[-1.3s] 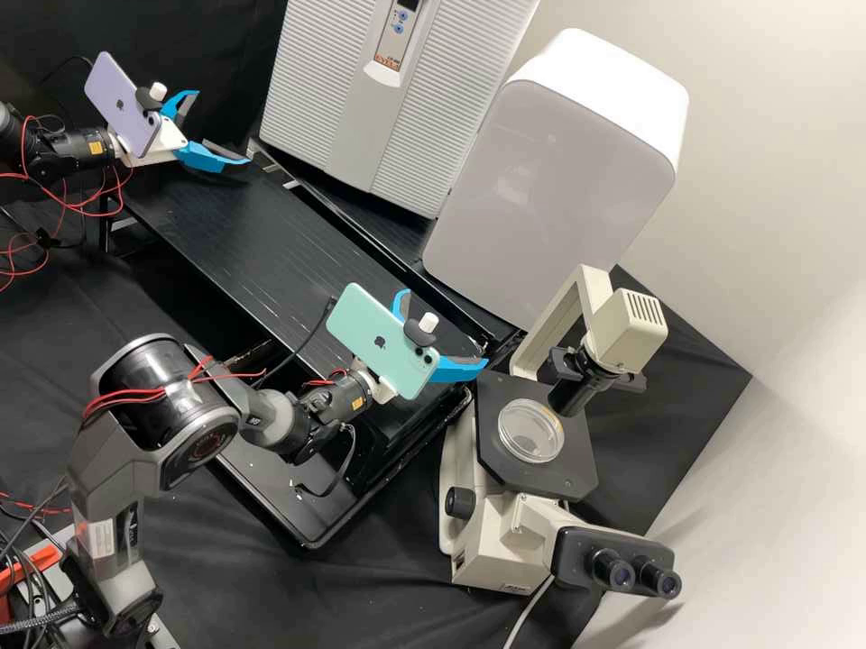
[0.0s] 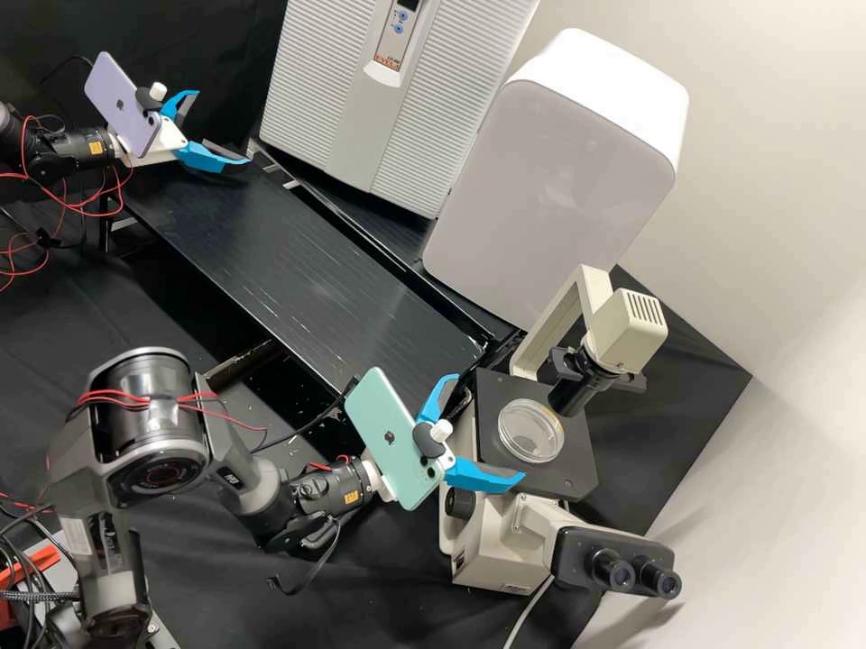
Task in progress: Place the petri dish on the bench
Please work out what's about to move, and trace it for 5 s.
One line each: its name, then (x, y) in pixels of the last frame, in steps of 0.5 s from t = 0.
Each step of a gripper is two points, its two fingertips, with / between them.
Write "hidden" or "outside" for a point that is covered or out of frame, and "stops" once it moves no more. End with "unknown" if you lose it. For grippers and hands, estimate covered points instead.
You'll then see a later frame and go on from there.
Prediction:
clear petri dish: (530, 431) (530, 431) (530, 431) (530, 431) (530, 431) (530, 431) (530, 431) (530, 430) (529, 428) (526, 425) (486, 392)
right gripper: (459, 376)/(525, 473) (487, 380)/(552, 479) (499, 382)/(564, 480) (507, 384)/(572, 480) (509, 383)/(575, 477) (503, 381)/(574, 472) (505, 384)/(579, 471) (508, 385)/(572, 460) (510, 386)/(567, 451) (510, 386)/(563, 446) (467, 356)/(523, 409)

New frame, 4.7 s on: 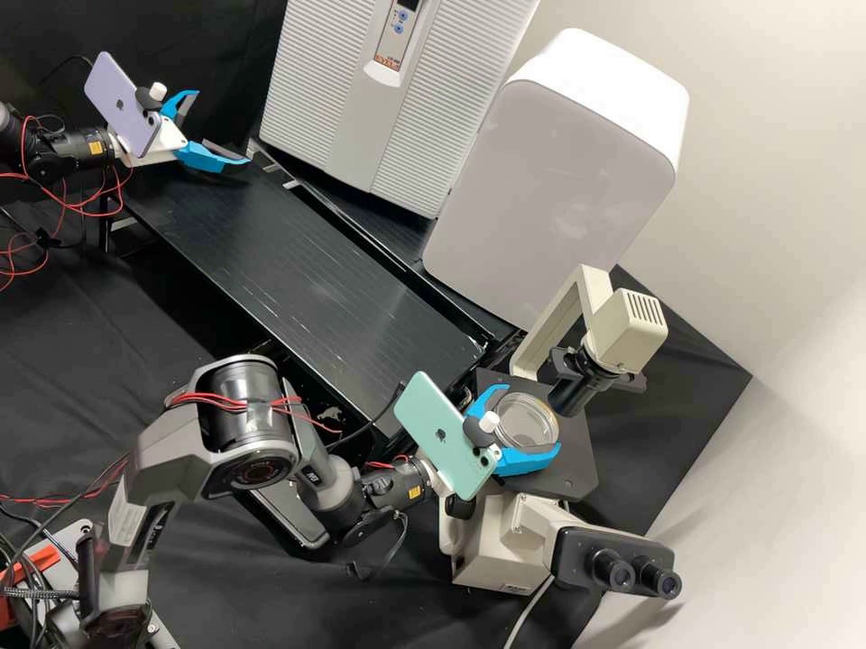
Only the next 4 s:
clear petri dish: (525, 423) (460, 371) (404, 333) (391, 350) (390, 350) (394, 354) stops
right gripper: (510, 387)/(562, 443) (439, 336)/(498, 386) (379, 299)/(443, 343) (368, 318)/(429, 359) (365, 316)/(430, 362) (381, 316)/(460, 385) (392, 319)/(475, 403) (386, 324)/(470, 391) (392, 329)/(474, 398)

